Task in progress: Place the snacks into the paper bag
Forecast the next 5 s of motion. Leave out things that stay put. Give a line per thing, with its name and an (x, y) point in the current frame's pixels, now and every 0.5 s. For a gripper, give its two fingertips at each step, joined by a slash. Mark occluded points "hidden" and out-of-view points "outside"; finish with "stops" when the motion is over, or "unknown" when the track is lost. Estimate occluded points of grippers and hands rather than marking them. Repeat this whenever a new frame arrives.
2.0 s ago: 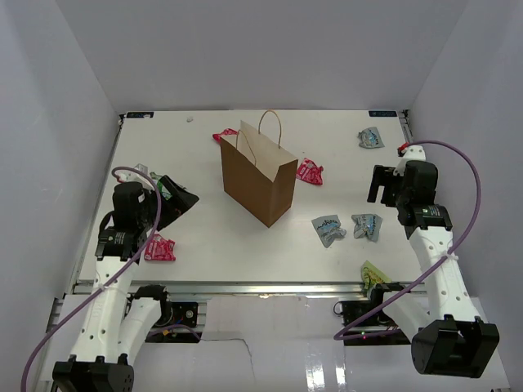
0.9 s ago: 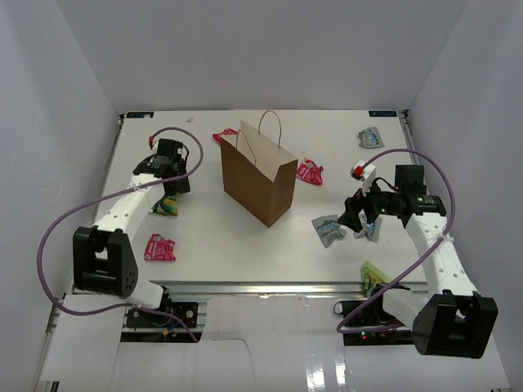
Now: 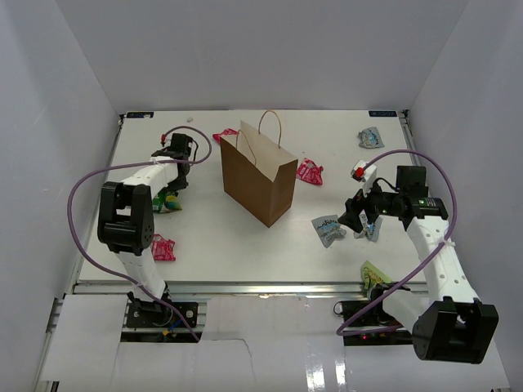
green and yellow chip bag: (167, 194) (179, 177) (199, 133) (236, 69) (244, 107) (245, 119) hidden hidden hidden hidden hidden
silver-blue snack packet: (328, 230) (328, 230) (328, 230) (328, 230) (328, 230) (328, 230) (328, 230) (328, 230) (328, 230) (317, 182) (304, 124)
robot's left gripper: (165, 190)/(172, 189) (174, 184)/(174, 184) (192, 143)/(192, 143) (223, 72)/(223, 72) (240, 108)/(240, 108) (243, 124)/(243, 124) (238, 126)/(252, 111) (173, 135)/(200, 122) (160, 224)/(182, 206) (165, 238)/(183, 218) (167, 248)/(183, 225)
robot's right gripper: (338, 219)/(353, 200) (339, 219)/(353, 199) (338, 218)/(353, 199) (337, 218)/(352, 198) (338, 217)/(353, 198) (339, 217)/(354, 198) (338, 218)/(353, 198) (325, 233)/(342, 217) (323, 237)/(343, 228) (333, 227)/(334, 227) (321, 130)/(322, 129)

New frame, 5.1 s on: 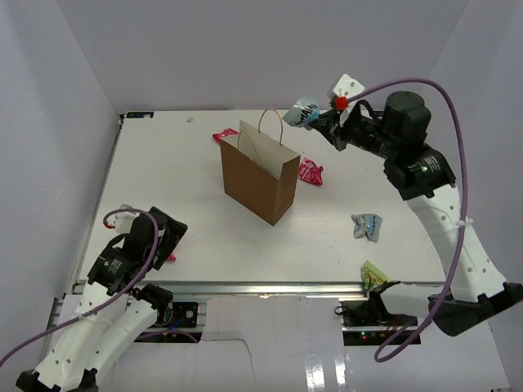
silver-blue snack packet: (302, 114) (268, 139) hidden hidden hidden hidden hidden hidden hidden hidden hidden
red snack packet: (159, 248) (159, 248) (159, 248) (159, 248) (164, 234) (181, 200) (264, 121) (273, 128) (266, 142) hidden hidden
robot's left gripper: (167, 249)/(184, 225) (169, 252)/(185, 228) (167, 256)/(183, 232) (157, 255)/(173, 232) (161, 250)/(169, 240) (175, 197)/(176, 196) (267, 113)/(268, 113) (270, 124)/(272, 123) (256, 140)/(272, 126) (245, 128)/(269, 119) (170, 186)/(193, 176)
robot's right gripper: (310, 120)/(311, 119) (276, 146)/(278, 144) (275, 155)/(288, 138) (325, 193)/(343, 171) (330, 206)/(347, 186) (332, 206)/(349, 187) (333, 206)/(350, 187) (334, 208)/(352, 189) (334, 208)/(352, 189) (349, 216)/(370, 204) (360, 233)/(384, 226)

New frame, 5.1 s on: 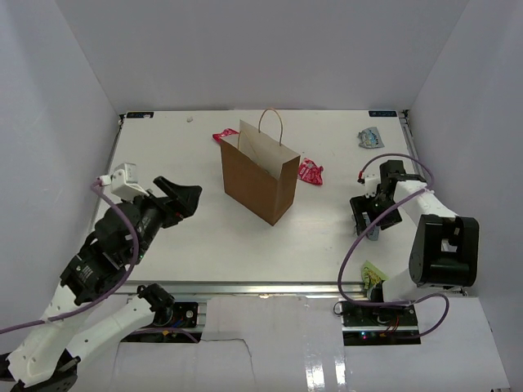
silver-blue snack packet: (367, 226) (359, 214) (318, 165) (274, 131) hidden hidden hidden hidden hidden hidden hidden
lime-green snack packet: (375, 277) (375, 277) (375, 277) (375, 277) (375, 277) (375, 277) (375, 277) (375, 277) (375, 277) (363, 233) (323, 164)
robot's left gripper: (176, 196)/(200, 186) (181, 214)/(203, 203) (185, 221)/(208, 211) (197, 224)/(219, 216) (199, 223)/(221, 216) (199, 229)/(220, 223) (208, 232)/(231, 229) (212, 232)/(234, 232) (209, 231)/(230, 230) (209, 234)/(230, 230) (205, 232)/(225, 228)
robot's right gripper: (359, 234)/(381, 228) (366, 227)/(367, 227) (342, 160)/(343, 159) (272, 135)/(272, 134) (272, 156)/(282, 140) (330, 212)/(343, 188) (363, 267)/(374, 249) (362, 281)/(375, 266) (369, 282)/(375, 276) (354, 241)/(359, 236) (335, 136)/(340, 129)

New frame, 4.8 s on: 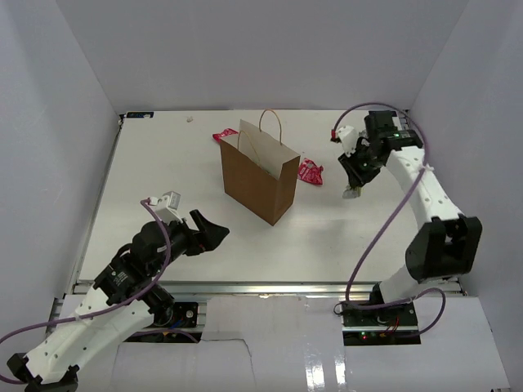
lime-green snack packet: (353, 188) (293, 139) hidden hidden hidden hidden hidden hidden hidden hidden hidden
red snack packet: (226, 137) (226, 137) (226, 137) (226, 137) (226, 137) (226, 137) (228, 136) (223, 146) (221, 150) stops
robot's left gripper: (207, 233)/(228, 229) (205, 231)/(225, 226) (204, 232)/(222, 224) (196, 214)/(216, 197) (177, 155)/(187, 134) (211, 148)/(224, 133) (220, 144)/(225, 139) (213, 154)/(213, 154) (187, 165)/(192, 160) (202, 144)/(215, 137) (214, 143)/(229, 138)
robot's right gripper: (351, 185)/(356, 180) (293, 126)/(298, 117) (274, 149)/(279, 141) (281, 149)/(294, 131) (336, 173)/(352, 158) (353, 189)/(370, 179) (354, 190)/(370, 181) (354, 192)/(370, 183) (350, 196)/(365, 187) stops

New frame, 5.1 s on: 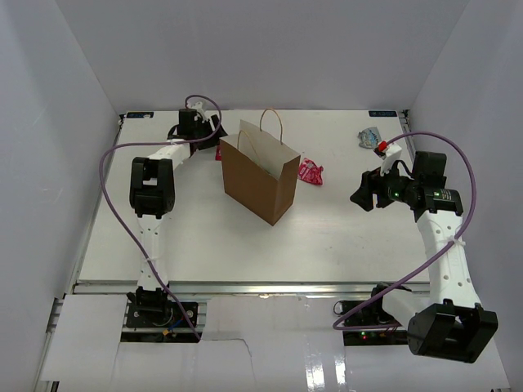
red snack packet: (223, 151) hidden (218, 166) (202, 190) (194, 175) (192, 120) (232, 105) (252, 117) (256, 134) (260, 163) (260, 166)
robot's left gripper: (213, 142)/(228, 138) (225, 146)/(230, 145) (208, 163)/(208, 163) (189, 189)/(189, 189) (182, 173)/(182, 173) (175, 114)/(175, 114) (216, 98)/(216, 98) (239, 109)/(239, 109) (247, 119)/(247, 119) (235, 113)/(253, 117) (172, 125)/(201, 130)
robot's right gripper: (351, 197)/(366, 189) (352, 196)/(367, 188) (353, 195)/(370, 186) (341, 201)/(356, 182) (323, 216)/(329, 188) (323, 212)/(332, 184) (328, 209)/(339, 182) (330, 208)/(342, 182) (330, 209)/(342, 182) (330, 187)/(348, 173) (315, 171)/(335, 173)

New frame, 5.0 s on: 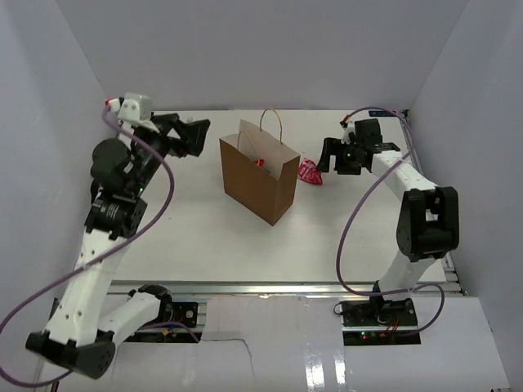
red snack packet: (310, 171) (310, 171) (316, 164) (317, 122) (278, 119) (267, 158) (270, 171) stops
robot's left gripper: (178, 114)/(208, 119) (172, 171)/(200, 170) (183, 172)/(209, 171) (182, 174)/(207, 174) (178, 181)/(202, 182) (179, 185)/(203, 184) (183, 187)/(206, 186) (188, 187)/(211, 185) (192, 188)/(215, 186) (198, 187)/(220, 185) (201, 180)/(224, 179)
robot's right gripper: (317, 170)/(338, 172) (308, 170)/(328, 171) (315, 169)/(318, 169) (336, 115)/(336, 115) (274, 112)/(274, 111) (266, 125)/(276, 115) (325, 102)/(346, 91) (357, 141)/(381, 140) (356, 137)/(379, 135) (361, 143)/(381, 141) (368, 144)/(370, 144)

